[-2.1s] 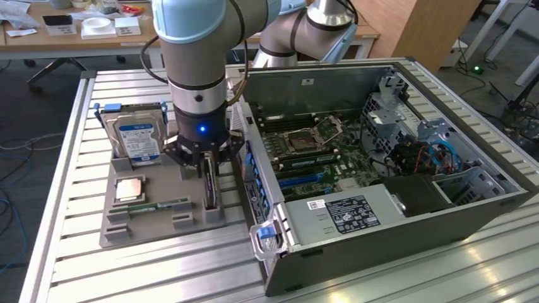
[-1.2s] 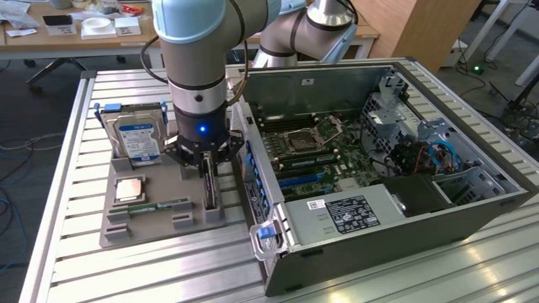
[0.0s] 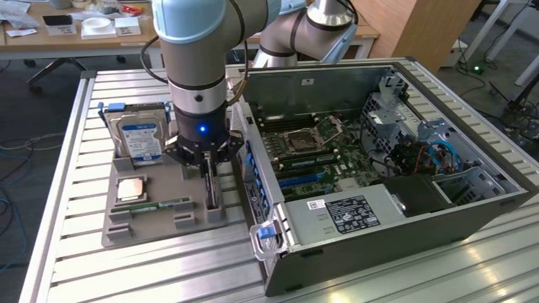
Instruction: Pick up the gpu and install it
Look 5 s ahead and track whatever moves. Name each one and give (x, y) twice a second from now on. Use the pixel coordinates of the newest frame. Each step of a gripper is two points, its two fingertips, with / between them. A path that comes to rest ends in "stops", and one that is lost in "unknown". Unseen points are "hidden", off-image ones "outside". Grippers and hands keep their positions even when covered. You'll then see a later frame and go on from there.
graphics card: (211, 178) (211, 178) (211, 178) (211, 178) (210, 176) (210, 173) (209, 166) (208, 157) (208, 148) (207, 140) (206, 130)
black two-finger gripper: (202, 177)/(216, 175) (202, 177)/(216, 175) (202, 177)/(216, 175) (202, 177)/(216, 175) (202, 175)/(216, 173) (202, 172)/(215, 170) (201, 165)/(215, 163) (201, 156)/(214, 154) (199, 147)/(214, 145) (199, 138)/(213, 136) (198, 128)/(213, 126)

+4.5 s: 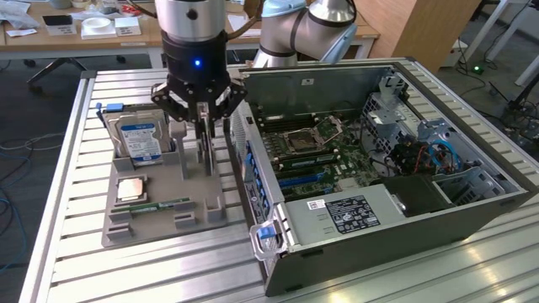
graphics card: (207, 140) (206, 130) (205, 121) (204, 113) (204, 109) (204, 109) (205, 108) (207, 106) (212, 104) (219, 102) (225, 101)
black two-finger gripper: (199, 138)/(213, 136) (198, 128)/(213, 126) (197, 119)/(212, 117) (196, 110)/(211, 109) (195, 105)/(211, 105) (195, 105)/(211, 104) (196, 105)/(211, 104) (198, 104)/(214, 104) (202, 104)/(218, 103) (209, 103)/(225, 102) (215, 102)/(231, 101)

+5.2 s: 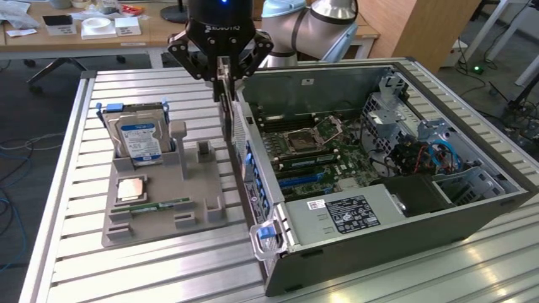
graphics card: (227, 101) (237, 100) (246, 100) (253, 99) (261, 99) (269, 98) (280, 96) (292, 94) (305, 93) (317, 92) (328, 90)
black two-finger gripper: (217, 102)/(233, 101) (228, 101)/(243, 100) (237, 100)/(252, 99) (244, 99)/(260, 98) (252, 98)/(267, 97) (260, 97)/(275, 96) (271, 96)/(286, 95) (285, 94)/(298, 93) (298, 93)/(311, 92) (309, 92)/(323, 91) (320, 91)/(334, 89)

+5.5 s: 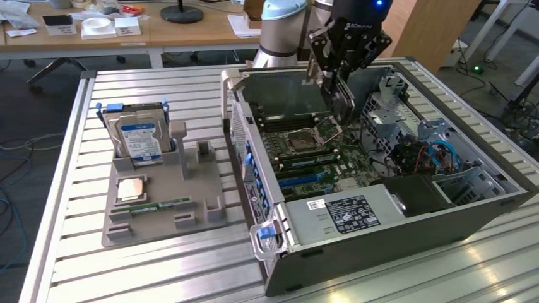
graphics card: (338, 89) (347, 88) (355, 87) (363, 86) (371, 85) (375, 85) (377, 85) stops
black two-finger gripper: (331, 90)/(344, 88) (341, 89)/(353, 87) (350, 88)/(362, 87) (358, 88)/(370, 86) (366, 87)/(378, 85) (371, 87)/(383, 85) (373, 86)/(385, 85) stops

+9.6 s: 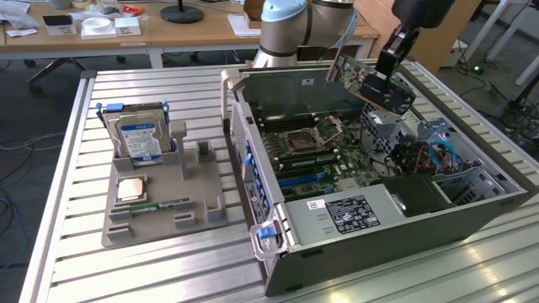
black two-finger gripper: (378, 88)/(385, 82) (378, 88)/(384, 82) (377, 88)/(383, 83) (377, 89)/(382, 83) (377, 89)/(380, 83) (376, 89)/(379, 83) (376, 89)/(378, 84) (375, 90)/(376, 84) (374, 90)/(374, 84) stops

